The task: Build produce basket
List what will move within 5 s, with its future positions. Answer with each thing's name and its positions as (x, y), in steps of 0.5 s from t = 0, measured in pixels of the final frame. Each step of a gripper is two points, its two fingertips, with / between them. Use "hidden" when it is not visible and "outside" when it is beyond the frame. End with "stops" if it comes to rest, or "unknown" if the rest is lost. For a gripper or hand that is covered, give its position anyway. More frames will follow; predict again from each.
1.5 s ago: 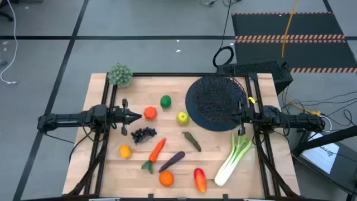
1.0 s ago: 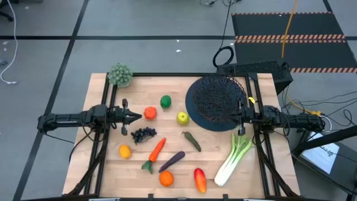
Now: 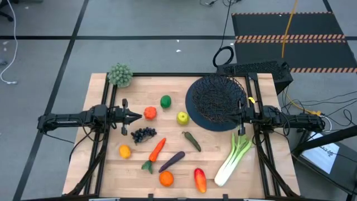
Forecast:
robot's right gripper: (223, 116)/(223, 116) (223, 116)/(223, 116) (223, 116)/(223, 116) (223, 116)/(223, 116) (223, 116)/(223, 116) (226, 109)/(226, 109) (226, 99)/(226, 99) (222, 85)/(222, 85) (208, 86)/(208, 86) (205, 87)/(205, 87) (206, 88)/(206, 88)

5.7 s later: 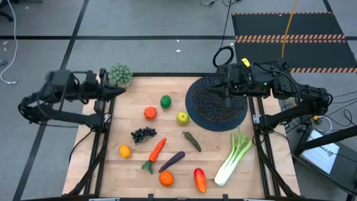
robot's left gripper: (129, 90)/(129, 90) (149, 86)/(149, 87) (159, 97)/(159, 97) (156, 100)/(156, 101) (152, 112)/(152, 113) (150, 114)/(150, 115) (151, 113)/(151, 114) (152, 108)/(152, 109) (152, 106)/(152, 107) (152, 104)/(152, 105) (158, 107)/(158, 107)
robot's right gripper: (206, 88)/(206, 88) (211, 90)/(211, 90) (211, 92)/(211, 92) (207, 115)/(207, 115) (212, 145)/(212, 145) (227, 155)/(229, 155) (238, 151)/(242, 151) (238, 150)/(242, 151) (235, 149)/(240, 149) (230, 150)/(234, 151) (228, 149)/(232, 149)

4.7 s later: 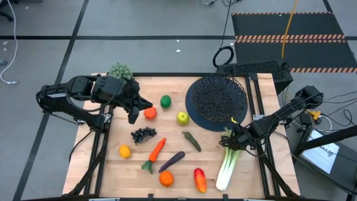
celery bunch: (229, 161) (229, 161) (225, 165) (219, 164) (216, 148) (219, 117) (226, 91) (227, 86) (226, 83) (222, 67) (218, 58)
robot's left gripper: (153, 105)/(153, 106) (162, 106)/(162, 106) (163, 105)/(163, 106) (162, 106)/(163, 107) (162, 106)/(162, 106) (162, 105)/(162, 106) (162, 104)/(163, 105) (161, 103)/(161, 104) (161, 103)/(161, 104) (162, 83)/(163, 84) (159, 62)/(159, 62)
robot's right gripper: (229, 148)/(233, 149) (229, 149)/(232, 149) (225, 152)/(225, 152) (216, 152)/(217, 152) (219, 135)/(219, 135) (223, 104)/(223, 104) (232, 81)/(232, 80) (230, 79)/(230, 79) (227, 77)/(227, 77) (223, 57)/(223, 57) (217, 47)/(218, 47)

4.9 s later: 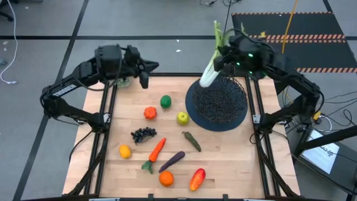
celery bunch: (219, 57) (216, 62) (215, 67) (214, 72) (215, 70) (216, 71) (214, 72) (211, 73) (207, 75) stops
robot's left gripper: (159, 64)/(159, 64) (154, 60)/(155, 61) (154, 65)/(155, 66) (156, 72)/(156, 73) (155, 74)/(155, 75) (155, 74)/(155, 75) (155, 74)/(155, 75) (155, 74)/(155, 75) (155, 75)/(155, 75) (154, 76)/(154, 77) (153, 83)/(153, 83)
robot's right gripper: (219, 47)/(219, 47) (213, 55)/(214, 55) (211, 66)/(212, 66) (207, 69)/(208, 69) (211, 67)/(212, 66) (212, 68)/(212, 67) (208, 68)/(208, 67) (207, 69)/(209, 66) (207, 69)/(211, 64) (205, 71)/(210, 67) (213, 70)/(217, 67)

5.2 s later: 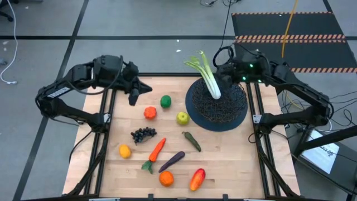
carrot with green leaves: (155, 155) (155, 155) (155, 155) (155, 155) (155, 155) (155, 154) (155, 154) (153, 151) (152, 141) (153, 127) (157, 120)
robot's left gripper: (152, 90)/(152, 91) (151, 114)/(152, 117) (153, 141)/(157, 145) (148, 154)/(156, 161) (151, 151)/(159, 158) (151, 151)/(157, 156) (152, 152)/(157, 158) (151, 153)/(154, 157) (150, 137)/(152, 142) (152, 126)/(153, 132) (159, 121)/(160, 127)
robot's right gripper: (217, 78)/(221, 75) (221, 98)/(224, 95) (220, 111)/(222, 107) (221, 114)/(222, 110) (221, 115)/(222, 111) (221, 117)/(223, 114) (221, 117)/(223, 114) (219, 114)/(220, 110) (206, 122)/(206, 117) (186, 128)/(186, 120) (175, 119)/(176, 110)

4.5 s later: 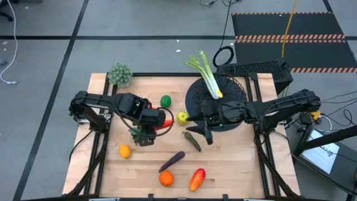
carrot with green leaves: (153, 127) (157, 120) (161, 114) (165, 110) (185, 90) (205, 63) (214, 49) (213, 49) (211, 46) (202, 42) (196, 43)
robot's left gripper: (152, 126)/(153, 132) (159, 121)/(160, 127) (162, 113)/(162, 119) (162, 106)/(164, 116) (157, 76)/(161, 86) (166, 54)/(169, 63) (206, 48)/(211, 60) (209, 39)/(213, 45) (209, 40)/(212, 44) (198, 41)/(198, 37) (196, 40)/(195, 35)
robot's right gripper: (186, 128)/(186, 120) (175, 119)/(176, 110) (175, 111)/(176, 109) (178, 109)/(178, 107) (200, 92)/(200, 91) (231, 58)/(230, 57) (235, 55)/(235, 53) (232, 57)/(231, 55) (237, 59)/(235, 56) (241, 80)/(235, 73) (236, 84)/(231, 77)

